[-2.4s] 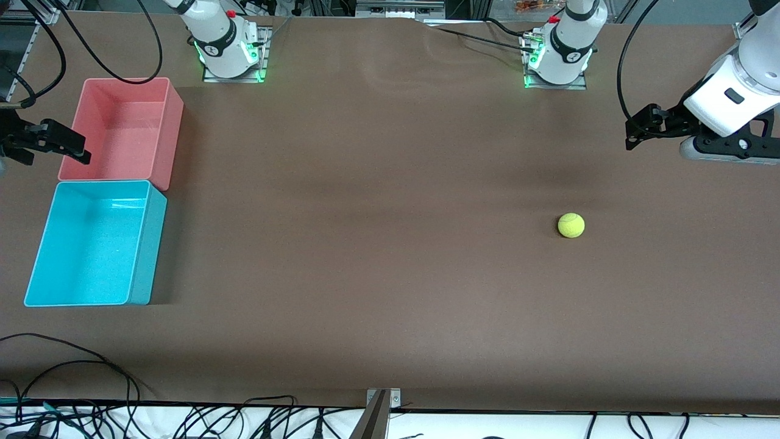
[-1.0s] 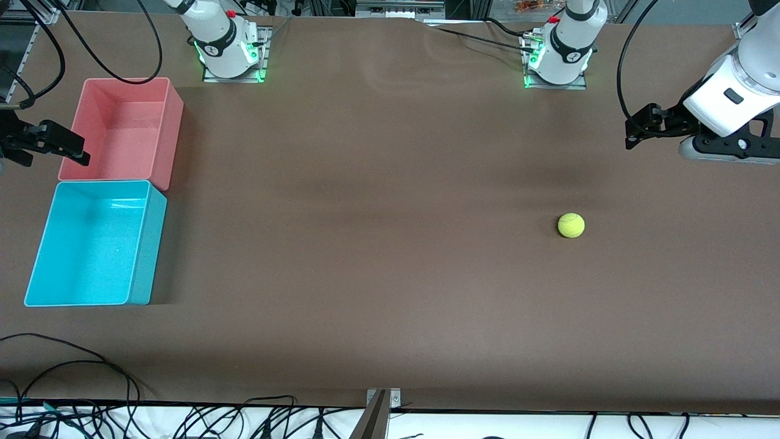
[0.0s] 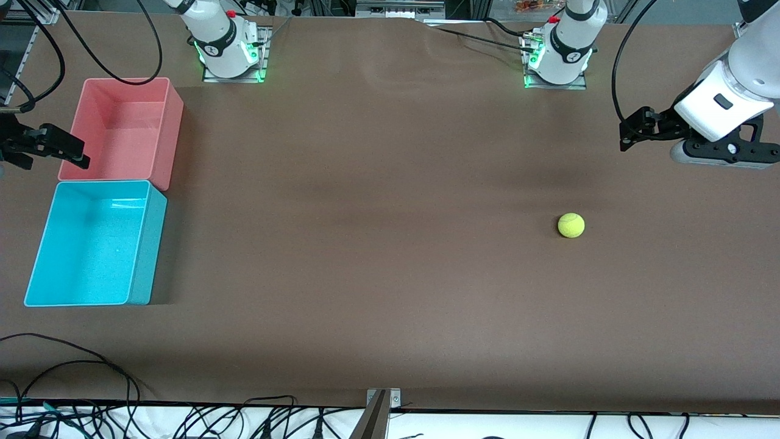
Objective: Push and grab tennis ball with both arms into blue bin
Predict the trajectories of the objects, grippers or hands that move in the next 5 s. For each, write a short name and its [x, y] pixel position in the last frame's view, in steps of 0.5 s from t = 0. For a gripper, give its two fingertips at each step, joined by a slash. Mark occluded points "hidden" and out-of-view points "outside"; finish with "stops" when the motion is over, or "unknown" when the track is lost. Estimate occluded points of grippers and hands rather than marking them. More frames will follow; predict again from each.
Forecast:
robot's left gripper: [624, 145]/[673, 149] [624, 150]/[672, 154] [626, 156]/[672, 158] [621, 174]/[665, 175] [610, 191]/[651, 192] [597, 202]/[634, 202] [591, 206]/[618, 207] [598, 202]/[599, 203] [600, 205]/[600, 205] [598, 210]/[598, 210] [602, 212]/[602, 212]
robot's right gripper: [33, 164]/[85, 164] [33, 167]/[85, 166] [34, 168]/[86, 167] [34, 169]/[86, 168] [34, 172]/[86, 171] [37, 176]/[88, 176] [38, 178]/[89, 177] [37, 178]/[88, 177] stops

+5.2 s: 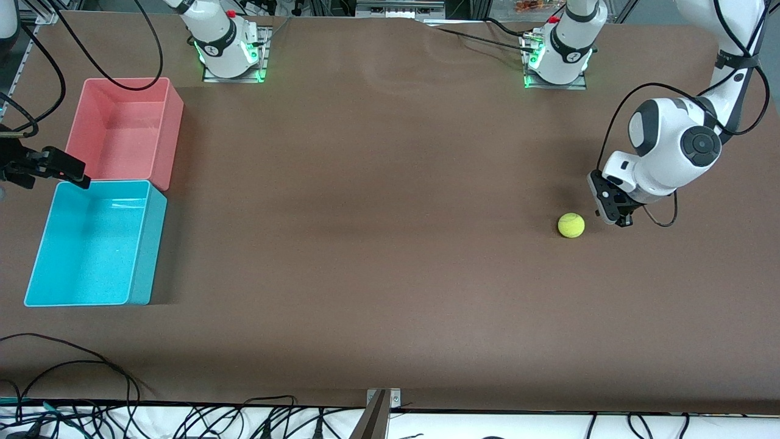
yellow tennis ball: [570, 226] [570, 226] [570, 226] [535, 233] [473, 247] [410, 260] [341, 269] [282, 274] [235, 273] [202, 268] [174, 262]
robot's left gripper: [600, 213]/[601, 213] [599, 217]/[599, 217] [597, 219]/[597, 219] [580, 221]/[580, 221] [504, 221]/[504, 221] [530, 227]/[539, 239] [561, 204]/[587, 231] [584, 195]/[615, 220] [588, 190]/[625, 212] [595, 177]/[635, 195] [606, 162]/[650, 176]
robot's right gripper: [35, 184]/[86, 184] [38, 187]/[88, 186] [38, 187]/[88, 187] [38, 187]/[88, 187] [39, 188]/[89, 188] [47, 192]/[97, 191] [63, 207]/[111, 205] [113, 242]/[159, 236] [142, 267]/[183, 258] [148, 282]/[186, 273] [158, 283]/[194, 274]

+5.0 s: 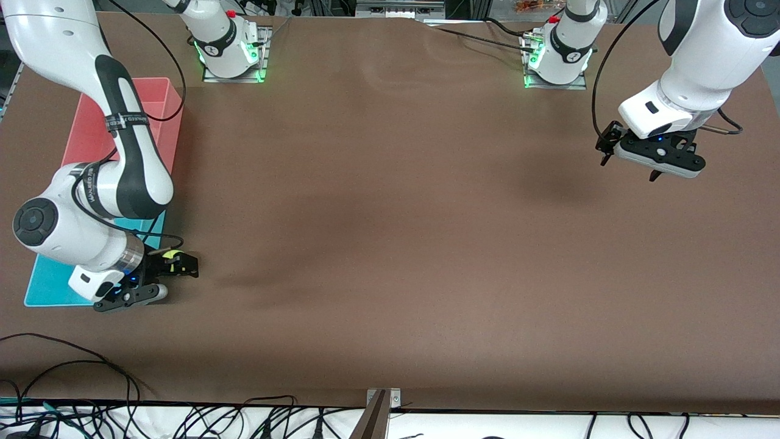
yellow tennis ball: [174, 262] [172, 257] [170, 253] [170, 252] [170, 252] [170, 252] [172, 254] [171, 254] [138, 241] [95, 221] [106, 221]
robot's left gripper: [606, 162]/[650, 176] [612, 148]/[659, 158] [629, 138]/[679, 143] [651, 132]/[699, 136] [644, 130]/[693, 134] [636, 130]/[685, 133] stops
robot's right gripper: [159, 284]/[194, 274] [152, 276]/[186, 266] [157, 274]/[189, 259] [160, 272]/[189, 251] [155, 272]/[179, 245] [155, 266]/[175, 238] [163, 264]/[178, 240] [169, 266]/[182, 246] [124, 250]/[138, 228] [88, 233]/[102, 211] [101, 231]/[115, 212]

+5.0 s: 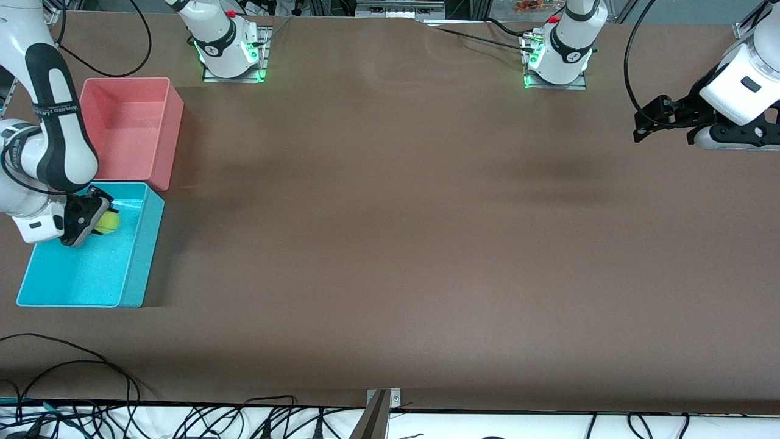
robot's right gripper: [100, 232]/[114, 212] [108, 228]/[122, 209] [109, 233]/[125, 211] [98, 241]/[119, 213] [89, 244]/[115, 215] [100, 230]/[133, 205] [101, 222]/[139, 200] [78, 207]/[122, 193] [56, 180]/[106, 175] [47, 154]/[98, 152] [55, 146]/[102, 148]

